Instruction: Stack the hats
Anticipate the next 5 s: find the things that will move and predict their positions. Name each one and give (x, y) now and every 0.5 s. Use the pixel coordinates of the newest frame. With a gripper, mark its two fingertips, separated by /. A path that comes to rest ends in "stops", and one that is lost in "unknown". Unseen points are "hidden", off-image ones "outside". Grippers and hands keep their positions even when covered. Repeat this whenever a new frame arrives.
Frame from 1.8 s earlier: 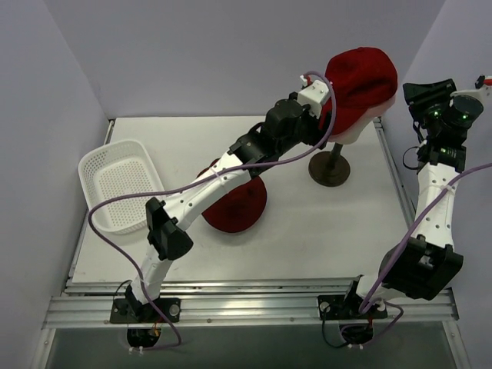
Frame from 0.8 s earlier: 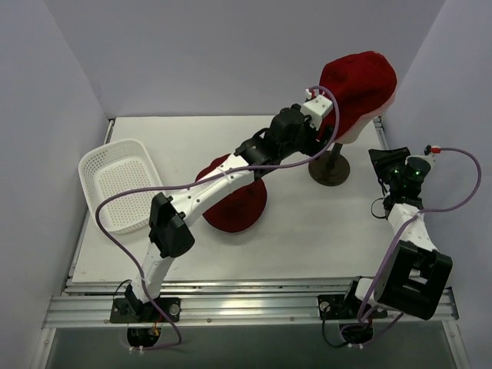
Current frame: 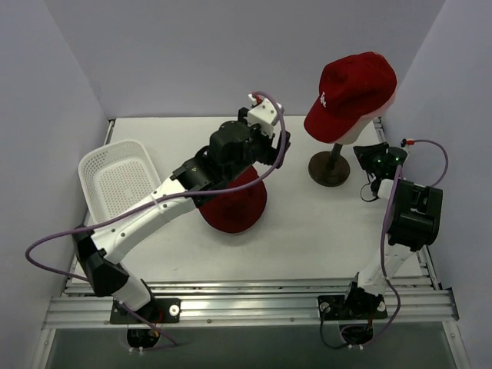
red LA baseball cap: (352, 95) (352, 95) (343, 96) (331, 97) (320, 98) (311, 98) stops
mannequin head on stand: (344, 129) (344, 129) (337, 130) (328, 132) (318, 133) (309, 134) stops
pink cap: (356, 104) (356, 104) (346, 105) (335, 106) (324, 107) (314, 107) stops
robot's left gripper: (265, 128)/(289, 142) (236, 158)/(260, 170) (223, 174)/(247, 185) (222, 174)/(246, 183) (221, 173)/(245, 183) (231, 146)/(256, 155) (253, 108)/(278, 119) (255, 113)/(278, 123) (253, 111)/(276, 121) (255, 115)/(277, 124) (256, 116)/(278, 125)
robot's right gripper: (355, 147)/(356, 150) (355, 154)/(356, 156) (349, 163)/(351, 165) (336, 167)/(337, 168) (323, 172)/(324, 173) (346, 149)/(348, 152) (393, 63)/(398, 70) (360, 67)/(365, 74) (355, 67)/(361, 74) (350, 76)/(356, 81) (354, 78)/(355, 79)

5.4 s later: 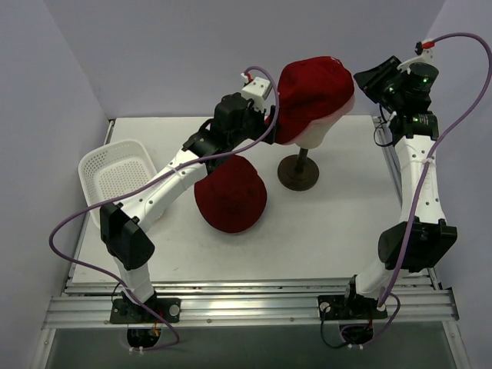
robot's left gripper: (257, 116)/(278, 125) (257, 117)/(279, 125) (258, 116)/(280, 124) (259, 116)/(281, 124) (260, 117)/(282, 125) (261, 117)/(283, 125) (262, 117)/(284, 125) (266, 116)/(287, 124) (265, 121)/(287, 130) (276, 127)/(297, 139) (286, 132)/(306, 144)
robot's right gripper: (355, 75)/(359, 79) (354, 73)/(358, 77) (350, 77)/(354, 81) (352, 81)/(354, 83) (354, 84)/(356, 85) (354, 89)/(356, 91) (355, 92)/(357, 94) (357, 94)/(359, 95) (356, 95)/(357, 96) (355, 97)/(356, 99) (354, 99)/(355, 100)

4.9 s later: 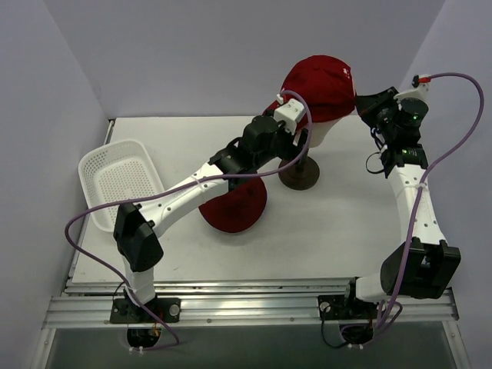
robot's left gripper: (286, 132)/(307, 144) (284, 132)/(306, 144) (280, 123)/(298, 134) (278, 116)/(296, 127) (287, 119)/(297, 126) (290, 122)/(290, 122) (296, 124)/(296, 124) (312, 152)/(312, 152) (310, 149)/(311, 150) (305, 124)/(311, 129) (286, 112)/(293, 116)
robot's right gripper: (354, 99)/(356, 100) (354, 100)/(355, 102) (354, 101)/(355, 102) (353, 102)/(355, 103) (353, 102)/(354, 103) (352, 103)/(353, 104) (356, 103)/(357, 104) (359, 99)/(361, 101) (366, 89)/(370, 93) (362, 86)/(366, 90) (357, 88)/(361, 91)

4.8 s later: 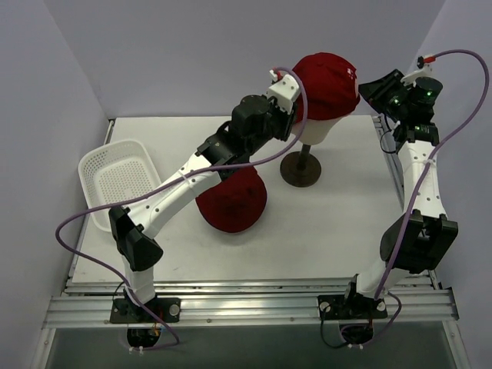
robot's left gripper: (290, 112)/(297, 117) (277, 116)/(297, 128) (257, 107)/(282, 117) (261, 111)/(284, 121) (261, 111)/(284, 121) (261, 113)/(284, 123) (262, 114)/(285, 123) (260, 116)/(283, 124) (252, 116)/(275, 125) (238, 136)/(262, 146) (227, 171)/(252, 183)
robot's right gripper: (358, 87)/(362, 90) (362, 84)/(366, 88) (363, 82)/(367, 86) (357, 83)/(362, 86) (356, 85)/(361, 88) (354, 85)/(356, 86) (353, 84)/(355, 86) (352, 83)/(357, 87) (354, 82)/(363, 88) (365, 76)/(376, 83) (355, 134)/(364, 143)

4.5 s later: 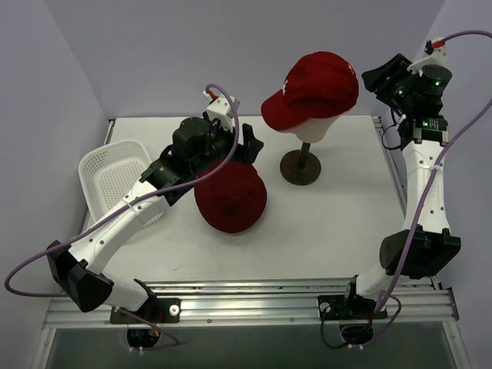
mannequin head on stand: (311, 128) (311, 128) (311, 128) (311, 128) (309, 126) (308, 123) (306, 121) (306, 121) (306, 120) (306, 118) (308, 116)
robot's left gripper: (238, 133)/(262, 143) (229, 170)/(254, 182) (206, 176)/(233, 186) (201, 174)/(228, 184) stops
robot's right gripper: (364, 75)/(375, 82) (357, 130)/(367, 139) (313, 170)/(322, 179) (297, 165)/(309, 170) (301, 172)/(308, 182) (298, 178)/(302, 187) (317, 170)/(318, 173) (319, 162)/(322, 167) (292, 169)/(295, 175) (300, 166)/(302, 172) (319, 158)/(322, 163)

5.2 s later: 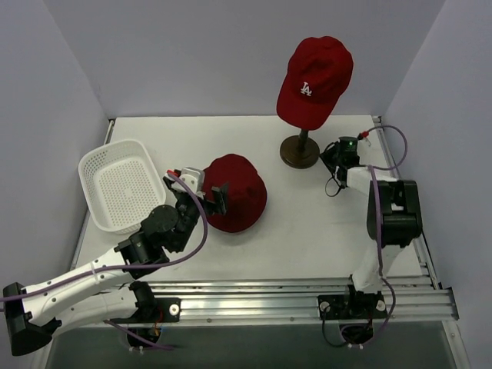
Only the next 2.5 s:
robot's left gripper: (198, 173)/(227, 182) (211, 165)/(237, 174) (220, 154)/(245, 164) (225, 159)/(248, 168) (225, 167)/(247, 177) (230, 178)/(254, 192)
robot's right gripper: (322, 155)/(326, 160) (338, 125)/(350, 138) (320, 118)/(336, 129) (321, 118)/(338, 129) (339, 117)/(356, 128) (322, 147)/(349, 158)

